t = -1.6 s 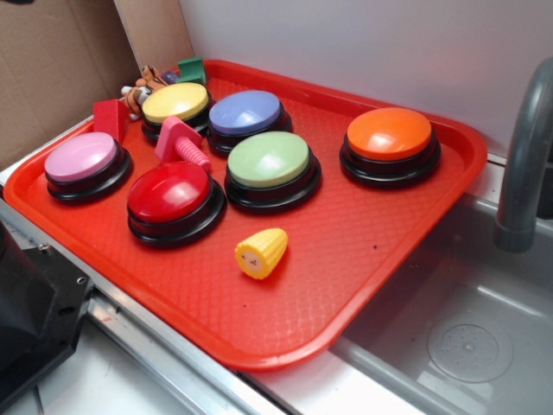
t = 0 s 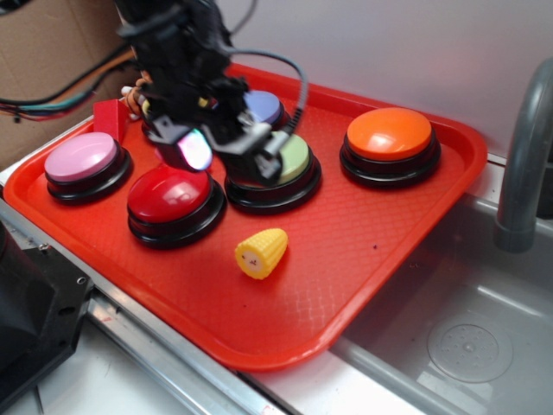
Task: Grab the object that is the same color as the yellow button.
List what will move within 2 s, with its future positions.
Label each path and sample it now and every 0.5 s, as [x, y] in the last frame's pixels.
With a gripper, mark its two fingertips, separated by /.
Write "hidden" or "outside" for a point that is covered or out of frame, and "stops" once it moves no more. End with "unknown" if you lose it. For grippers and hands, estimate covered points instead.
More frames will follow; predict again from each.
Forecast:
yellow toy corn: [262, 252] [273, 257] [286, 262] [283, 262] [266, 230]
robot's right gripper: [211, 174]/[266, 180] [257, 235]/[316, 248] [271, 253]/[333, 270] [282, 258]/[330, 273] [268, 232]/[310, 246]

